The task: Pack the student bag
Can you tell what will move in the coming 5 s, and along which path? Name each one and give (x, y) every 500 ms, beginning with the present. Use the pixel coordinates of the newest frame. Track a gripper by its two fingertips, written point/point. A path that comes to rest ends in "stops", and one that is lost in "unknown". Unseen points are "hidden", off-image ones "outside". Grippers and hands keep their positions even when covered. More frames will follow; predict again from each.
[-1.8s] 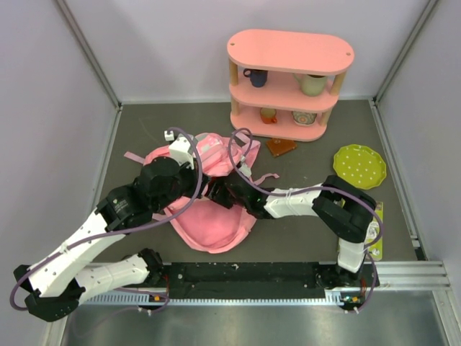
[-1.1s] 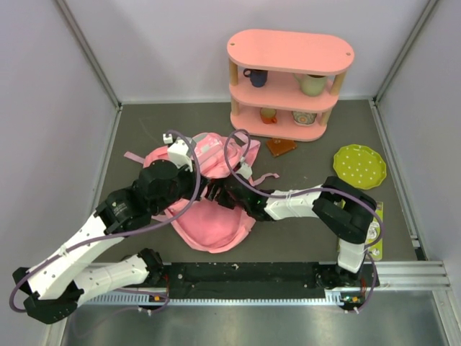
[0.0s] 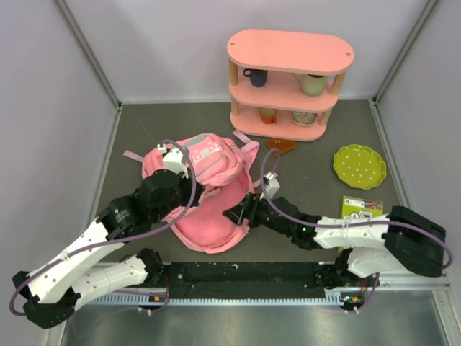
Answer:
green book: (361, 226) (361, 226) (361, 226) (361, 226) (361, 226) (361, 226) (343, 221) (330, 217) (320, 213) (311, 210) (306, 208)
robot's left gripper: (202, 186)/(202, 186) (201, 189)/(204, 190) (200, 186)/(223, 190) (204, 187)/(228, 192) (204, 186)/(227, 192) (210, 187)/(233, 194) (214, 188)/(236, 196) (237, 192)/(258, 198) (264, 192)/(284, 197) (279, 204)/(296, 207) (286, 211)/(303, 214)
robot's right gripper: (224, 212)/(237, 210) (275, 205)/(289, 207) (326, 200)/(346, 215) (340, 197)/(365, 215) (368, 199)/(382, 224) (377, 205)/(390, 229) (361, 203)/(372, 227) (328, 201)/(340, 223) (322, 201)/(337, 219) (321, 202)/(332, 212) (318, 199)/(325, 206)

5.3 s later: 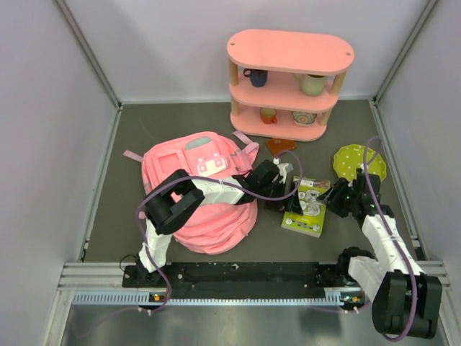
green book: (306, 207) (305, 205) (304, 205) (304, 205) (305, 202) (295, 190) (277, 196) (262, 208) (263, 212) stops
robot's left gripper: (286, 211)/(303, 213) (285, 211)/(303, 213) (285, 211)/(303, 213) (285, 211)/(302, 213) (280, 184)/(298, 190) (251, 187)/(269, 190) (242, 191)/(260, 192) (225, 194)/(244, 194) (233, 206)/(250, 205) (247, 217)/(265, 216) (251, 217)/(263, 216)
robot's right gripper: (317, 199)/(324, 204) (315, 198)/(321, 202) (315, 200)/(317, 202) (313, 201)/(314, 201) (313, 196)/(313, 197) (304, 185)/(304, 185) (285, 192)/(285, 192) (269, 203)/(269, 203) (273, 210)/(273, 210) (275, 213)/(276, 213) (275, 213)/(275, 213)

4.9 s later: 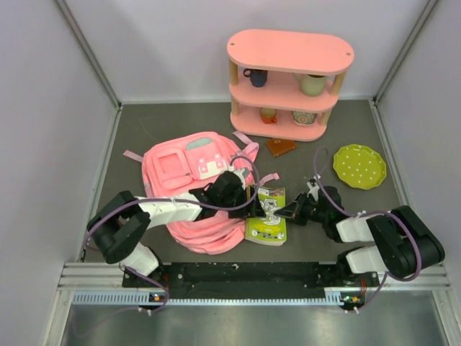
green book: (266, 216) (251, 192) (235, 169) (234, 166) (234, 165) (235, 169) (237, 180) (234, 182) (231, 182) (235, 181) (243, 181)
robot's left gripper: (250, 217)/(266, 216) (255, 212)/(259, 212) (227, 175)/(231, 175) (225, 175)/(229, 174) (227, 176)/(229, 175) (225, 180)/(231, 175) (218, 176)/(227, 173) (225, 177)/(227, 176) stops
robot's right gripper: (275, 213)/(275, 213) (275, 206)/(285, 214) (276, 204)/(285, 212) (241, 204)/(247, 210) (241, 188)/(243, 192) (244, 188)/(244, 189) (247, 201)/(248, 201) (249, 202)/(251, 204) (247, 201)/(252, 206) (244, 196)/(245, 198) (245, 195)/(245, 196)

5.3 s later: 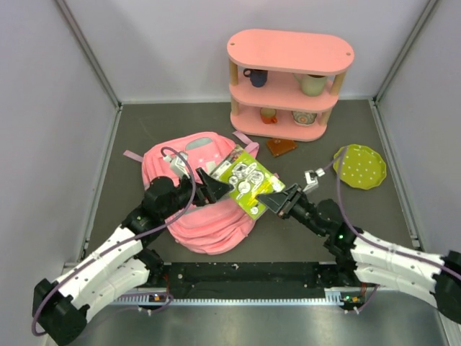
green book: (247, 182) (285, 188) (297, 194) (297, 195) (297, 196) (295, 202) (274, 209) (246, 208) (229, 196) (221, 188) (216, 187)
robot's left gripper: (218, 188)/(232, 185) (208, 215)/(228, 225) (210, 228)/(228, 241) (214, 234)/(224, 241) (218, 233)/(218, 233) (218, 197)/(218, 197) (215, 179)/(215, 179) stops
robot's right gripper: (257, 196)/(259, 197) (296, 201)/(299, 203) (301, 207)/(304, 209) (301, 208)/(303, 209) (301, 208)/(303, 210) (302, 213)/(304, 215) (280, 218)/(281, 220) (257, 219)/(259, 221) (237, 200)/(238, 202) (221, 188)/(223, 190) (210, 192)/(219, 201)

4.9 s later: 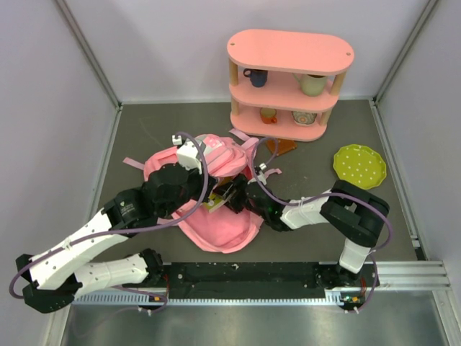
green book: (216, 187) (216, 187) hidden hidden (207, 177) stops
robot's right gripper: (211, 190)/(218, 198) (215, 199)/(221, 204) (208, 194)/(210, 196) (201, 190)/(205, 195) (211, 192)/(220, 199) (229, 213)/(241, 217) (253, 213)/(268, 215) (238, 205)/(255, 205) (244, 215)/(260, 213) (253, 213)/(259, 212) (262, 214)/(262, 214)

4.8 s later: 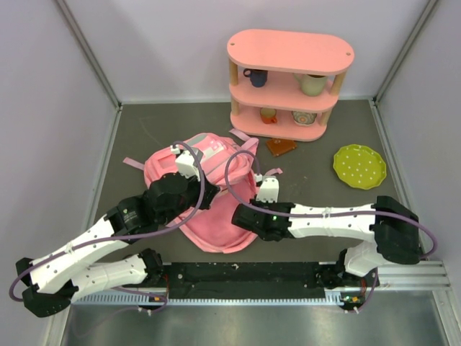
pink backpack: (206, 191) (210, 190) (224, 195) (230, 197) (230, 197) (231, 197) (231, 197) (235, 192) (235, 190) stops
robot's left gripper: (217, 187)/(217, 187) (227, 195)/(227, 195) (254, 204)/(258, 205) (226, 198)/(244, 202) (182, 213)/(205, 208) (181, 214)/(203, 208) (186, 214)/(208, 209) stops
robot's right gripper: (260, 213)/(260, 213) (270, 210)/(270, 210) (291, 203)/(291, 203) (291, 201)/(304, 205) (256, 229)/(269, 228) (234, 250)/(248, 249) (239, 250)/(253, 250) (261, 226)/(275, 229) (267, 218)/(280, 220) (245, 262)/(260, 259) (252, 235)/(268, 237)

